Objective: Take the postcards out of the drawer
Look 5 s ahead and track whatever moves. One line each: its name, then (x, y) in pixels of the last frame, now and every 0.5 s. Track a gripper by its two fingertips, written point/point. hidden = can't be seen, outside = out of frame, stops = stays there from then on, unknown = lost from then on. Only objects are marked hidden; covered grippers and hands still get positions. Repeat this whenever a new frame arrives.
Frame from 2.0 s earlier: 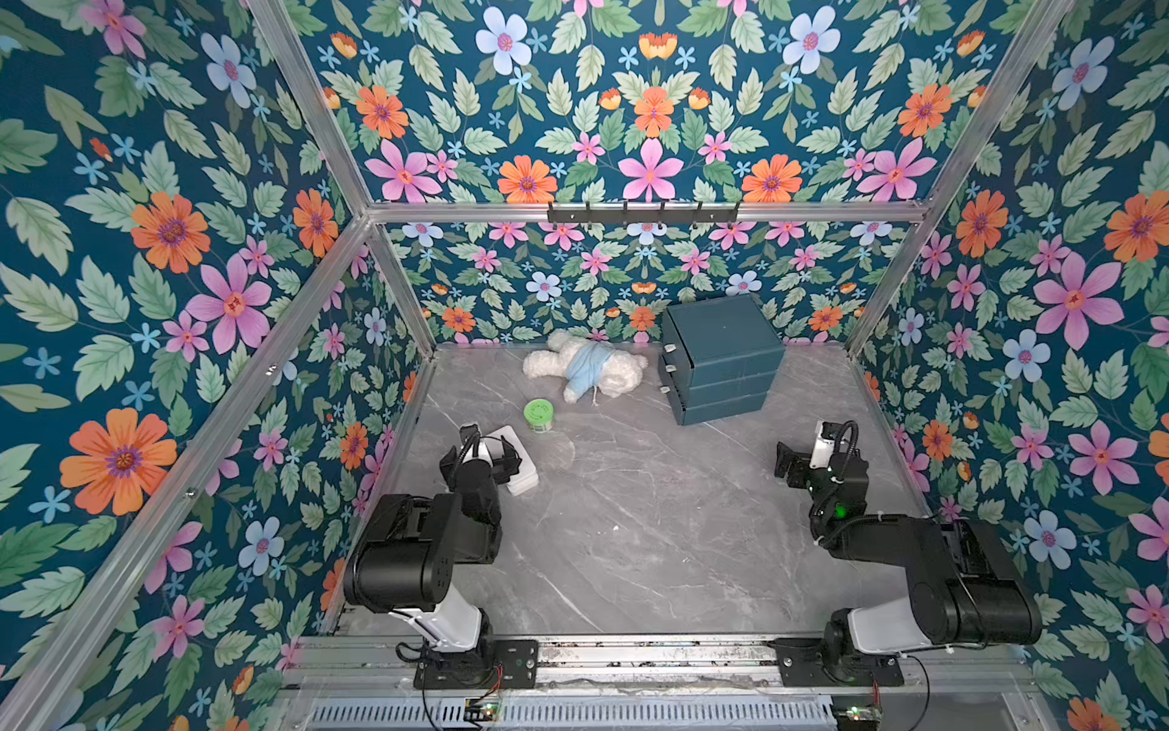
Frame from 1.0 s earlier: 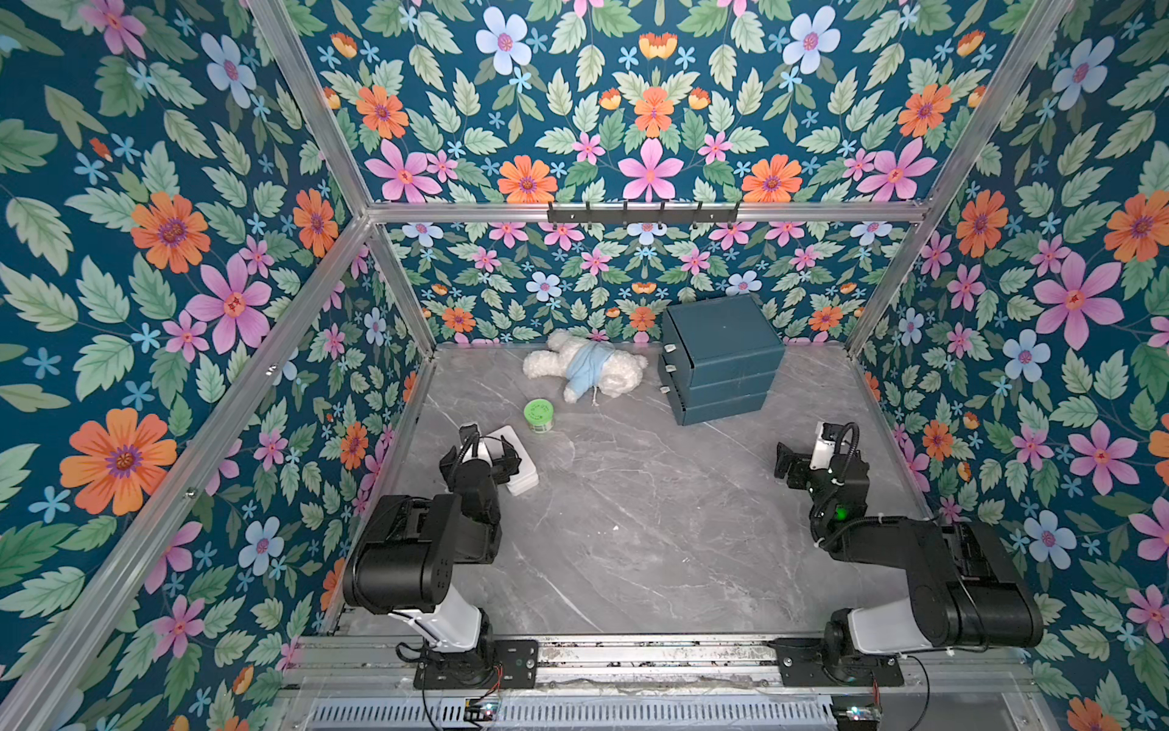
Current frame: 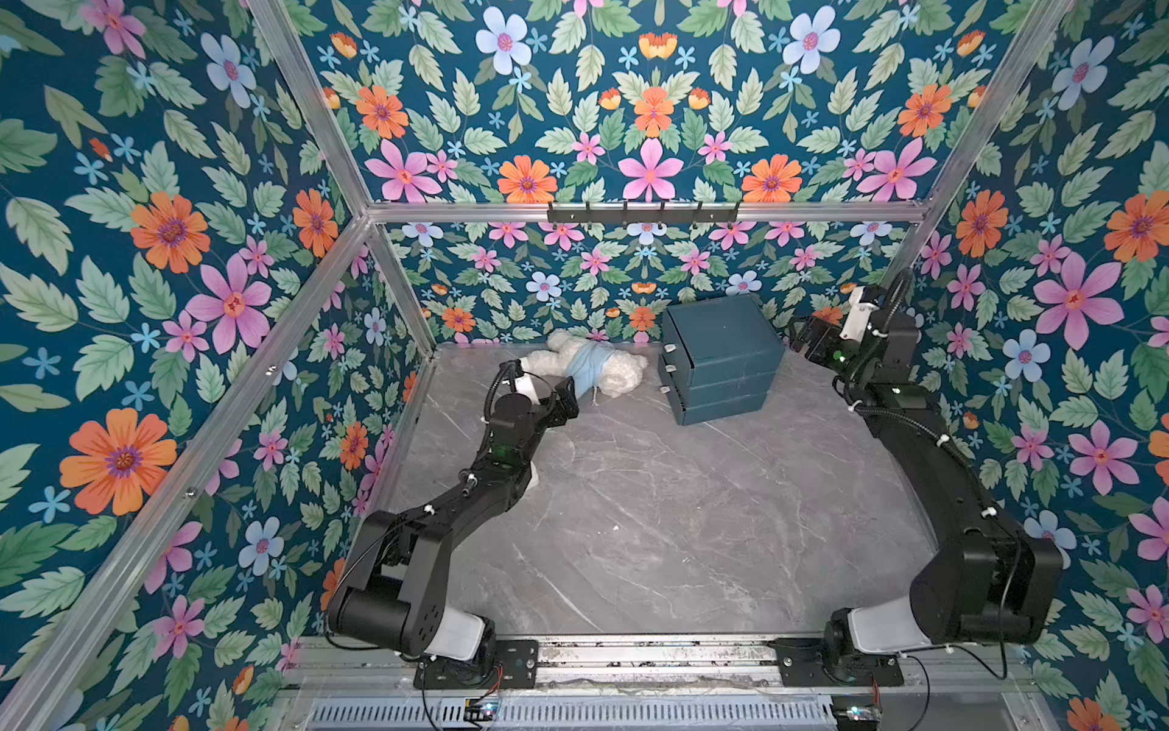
teal drawer cabinet: (722, 358) (722, 358) (721, 358) (721, 360) (727, 369) (714, 392) (680, 406) (676, 408) (678, 408) (671, 402) (667, 407)
teal top drawer with pull tab: (722, 342) (722, 342) (722, 342) (723, 344) (729, 353) (716, 376) (681, 389) (678, 391) (680, 391) (671, 386) (669, 390)
teal middle drawer with pull tab: (720, 362) (720, 362) (720, 362) (721, 364) (727, 373) (714, 396) (680, 409) (676, 411) (678, 411) (669, 406) (665, 411)
robot's left gripper: (530, 387)/(568, 380) (600, 372)/(617, 366) (649, 345)/(649, 345) (677, 348)/(677, 348) (688, 361)/(689, 361) (686, 401)/(686, 401) (654, 421)/(658, 420) (585, 393)/(610, 389) (596, 343)/(624, 341) (620, 360)/(639, 357) (622, 387)/(639, 383)
robot's right gripper: (794, 321)/(831, 336) (759, 309)/(790, 319) (747, 318)/(772, 327) (742, 321)/(763, 327) (748, 331)/(768, 336) (729, 346)/(751, 350) (696, 352)/(719, 354) (726, 375)/(757, 379) (719, 391)/(744, 404) (707, 377)/(728, 391) (697, 364)/(718, 377)

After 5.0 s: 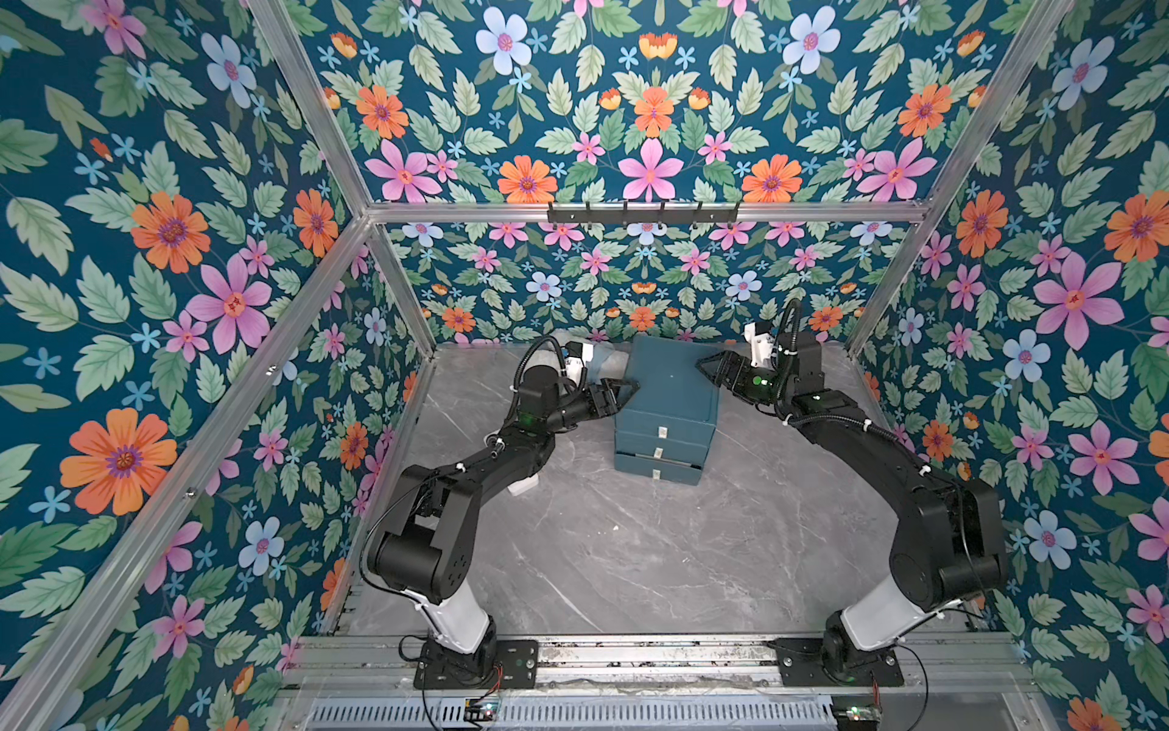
teal drawer cabinet: (667, 408) (656, 414) (644, 421) (642, 422) (641, 422) (634, 415) stops
teal top drawer with pull tab: (669, 391) (657, 398) (646, 405) (644, 406) (642, 405) (636, 400) (629, 392) (643, 411) (665, 440) stops
teal middle drawer with pull tab: (665, 411) (655, 418) (644, 425) (642, 426) (641, 425) (634, 419) stops
red postcard reading DREAM: hidden hidden hidden hidden hidden hidden hidden (630, 422) (650, 448) stops
robot's left gripper: (624, 389)/(640, 385) (613, 415)/(635, 411) (569, 390)/(601, 387) (561, 344)/(596, 343) (581, 353)/(610, 351) (578, 361)/(608, 360) (565, 363)/(597, 362) (563, 364)/(595, 363) (560, 360)/(592, 357) (549, 351)/(584, 348) (550, 391)/(587, 386)
robot's right gripper: (696, 363)/(717, 376) (659, 353)/(680, 362) (658, 347)/(685, 353) (698, 413)/(727, 414) (681, 437)/(698, 439) (661, 431)/(671, 434) (656, 419)/(658, 419) (671, 440)/(672, 440) (697, 474)/(697, 474) (702, 477)/(709, 478) (704, 437)/(718, 436)

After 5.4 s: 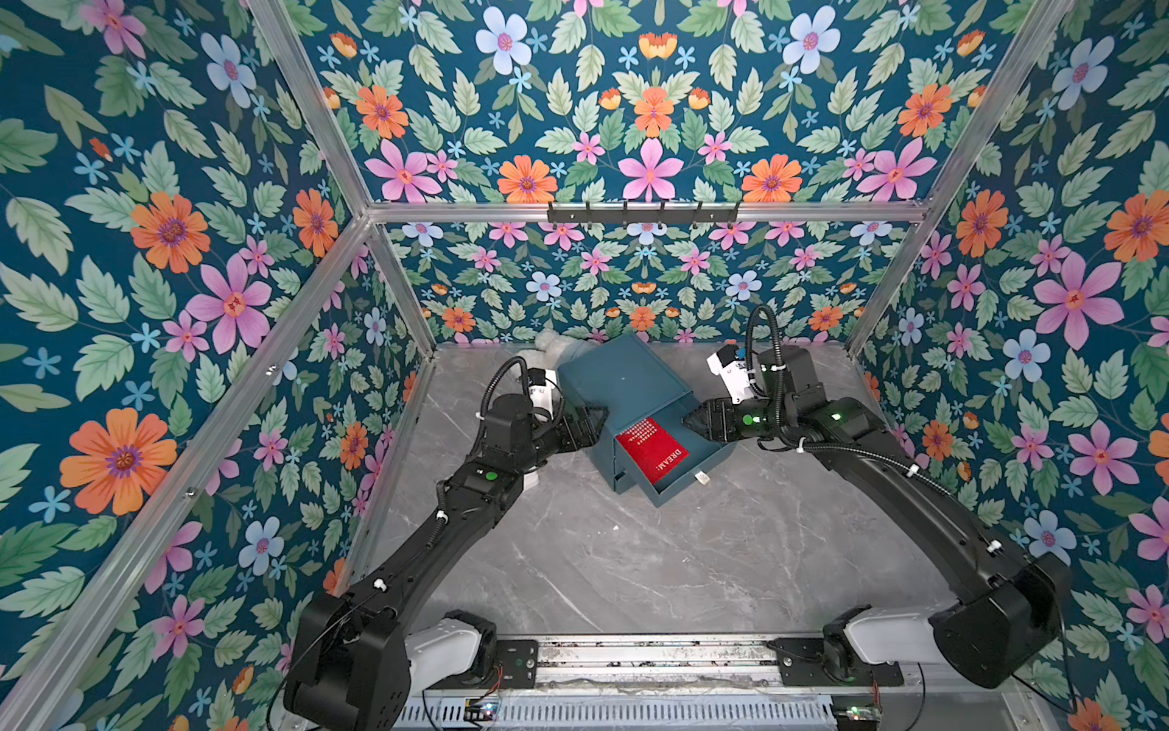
red postcard reading DREAM: (652, 450) (652, 450) (651, 450) (642, 451) (638, 451) (631, 457) (628, 455) (632, 455) (636, 455) (639, 452) (674, 444)
robot's right gripper: (682, 420)/(699, 418) (661, 432)/(680, 426) (661, 444)/(682, 436) (645, 451)/(664, 445) (640, 443)/(656, 441) (639, 448)/(651, 449) (638, 441)/(648, 444) (641, 449)/(651, 453) (645, 448)/(648, 450) (656, 445)/(656, 445) (678, 442)/(678, 442)

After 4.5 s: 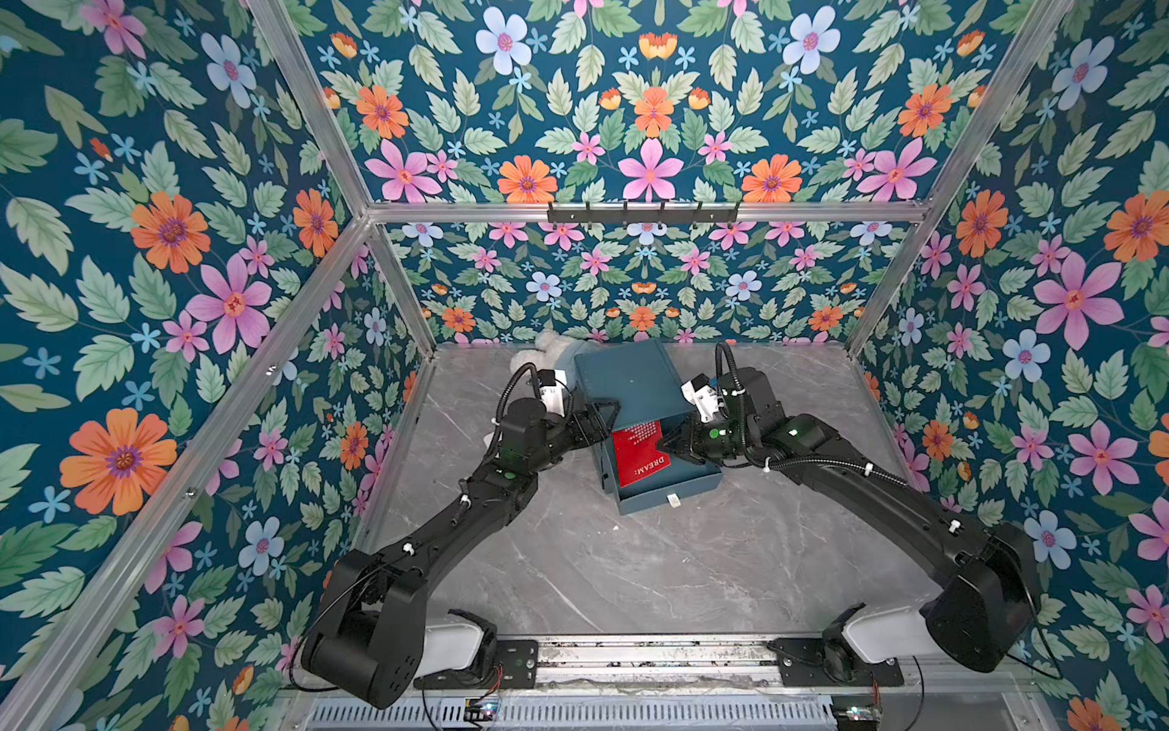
teal top drawer with pull tab: (658, 451) (658, 451) (658, 451) (658, 451) (658, 451) (658, 451) (658, 451) (658, 451) (658, 451) (653, 440) (644, 419)
red postcard reading DREAM: (639, 451) (676, 443) (716, 428) (743, 400) (734, 408) (734, 423) (731, 431) stops
robot's left gripper: (590, 413)/(619, 405) (582, 408)/(615, 401) (567, 398)/(603, 392) (561, 397)/(598, 389) (558, 393)/(595, 384) (556, 394)/(593, 385) (552, 394)/(590, 384) (551, 394)/(589, 385) (553, 396)/(590, 386) (550, 403)/(588, 393) (548, 408)/(586, 398)
robot's right gripper: (656, 445)/(657, 445) (681, 441)/(681, 441) (735, 419)/(735, 420) (762, 405)/(762, 406) (750, 409)/(750, 410) (747, 427)/(748, 427) (759, 424)/(772, 431) (756, 444)/(775, 450) (711, 503)/(728, 503) (666, 495)/(683, 494) (648, 462)/(664, 462)

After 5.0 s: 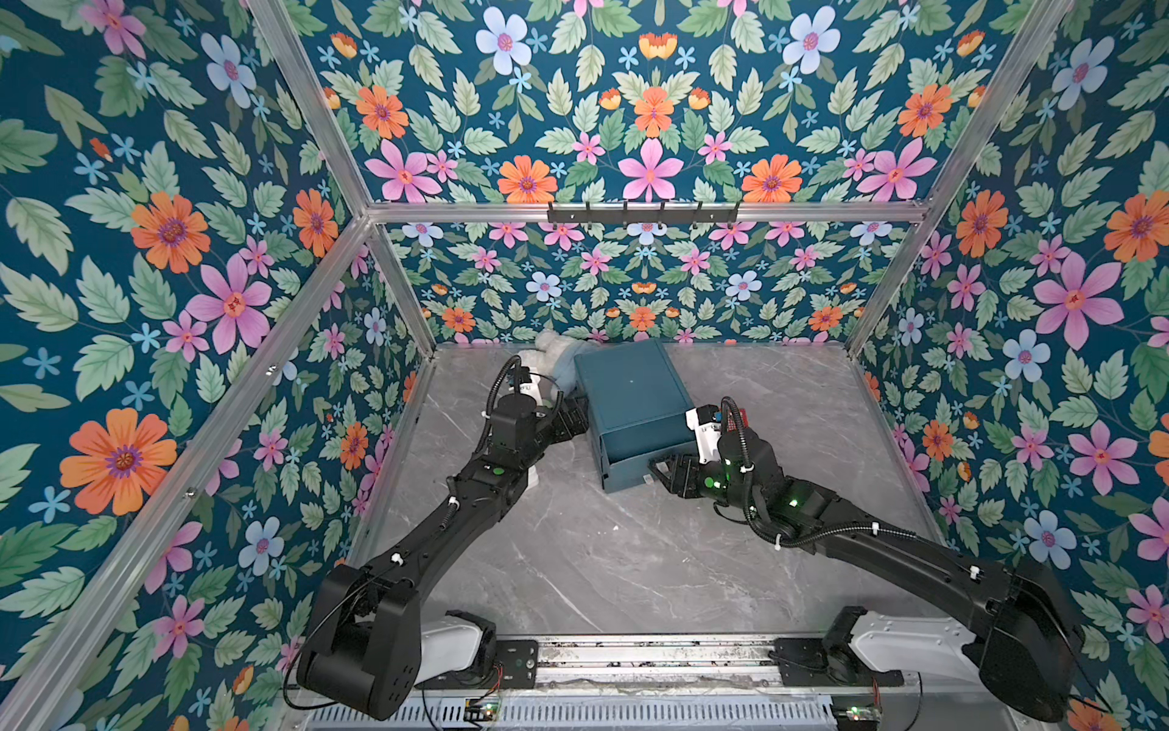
teal top drawer with pull tab: (645, 420) (632, 402) (627, 395) stops
teal middle drawer with pull tab: (632, 417) (629, 417) (628, 417) (628, 417) (628, 417) (628, 413) (631, 415) (641, 435) (656, 459) stops
red postcard with white characters: hidden hidden hidden hidden hidden hidden hidden (630, 450) (643, 467) stops
robot's left gripper: (548, 408)/(586, 398) (545, 409)/(583, 400) (544, 410)/(583, 401) (557, 402)/(594, 396) (572, 404)/(605, 397) (574, 406)/(606, 398) (574, 406)/(607, 398) (574, 401)/(606, 393) (573, 397)/(606, 389) (569, 395)/(603, 388) (561, 412)/(597, 408)
robot's right gripper: (649, 463)/(666, 463) (631, 438)/(648, 437) (628, 431)/(645, 429) (644, 476)/(661, 475) (637, 474)/(651, 477) (635, 454)/(646, 457) (643, 453)/(643, 454) (655, 476)/(656, 476) (679, 507)/(680, 507) (682, 508)/(692, 512) (675, 473)/(695, 474)

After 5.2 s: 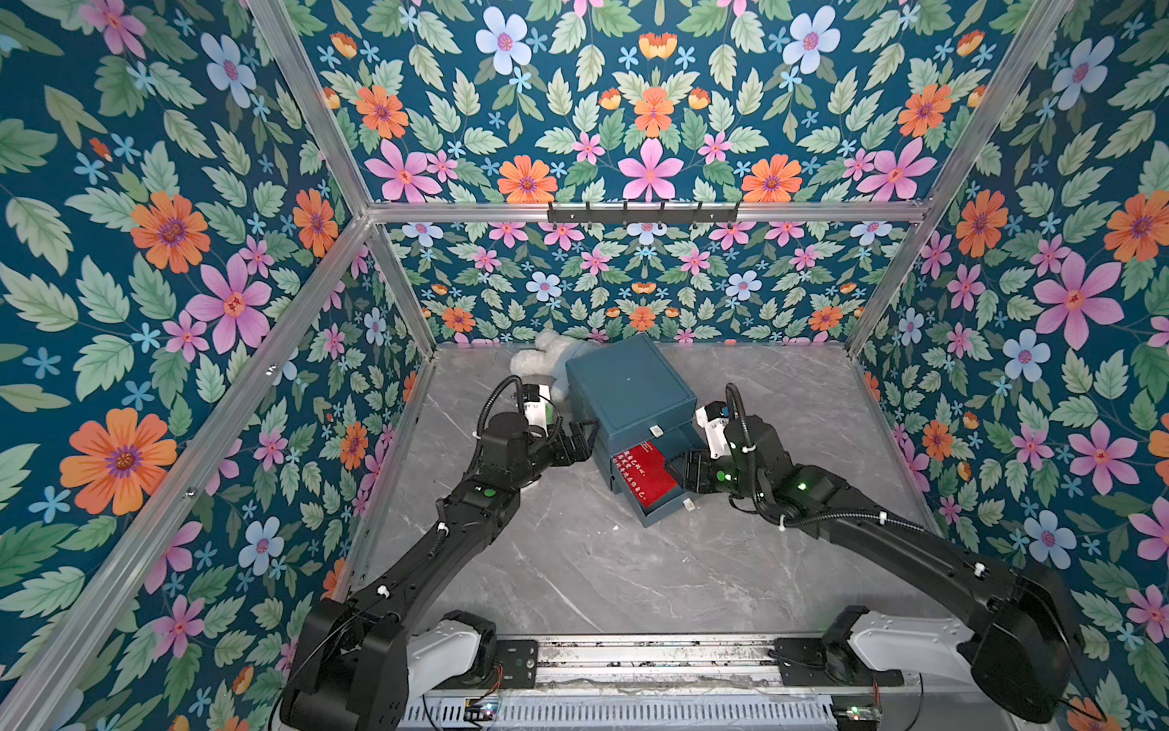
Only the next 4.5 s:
red postcard with white characters: (647, 471) (645, 469) (643, 465) (642, 461) (644, 465) (639, 460) (630, 457) (623, 453) (626, 451) (651, 444)
robot's left gripper: (563, 427)/(598, 424) (580, 449)/(612, 447) (591, 451)/(622, 449) (591, 449)/(623, 446) (590, 446)/(622, 442) (591, 447)/(623, 442) (591, 447)/(623, 442) (592, 445)/(624, 440) (590, 442)/(622, 437) (581, 427)/(616, 421)
robot's right gripper: (664, 465)/(685, 464) (655, 469)/(676, 468) (648, 465)/(669, 464) (650, 461)/(673, 458) (654, 469)/(678, 465) (646, 464)/(669, 460) (635, 461)/(653, 464) (630, 453)/(640, 458) (638, 452)/(638, 453) (663, 452)/(663, 452)

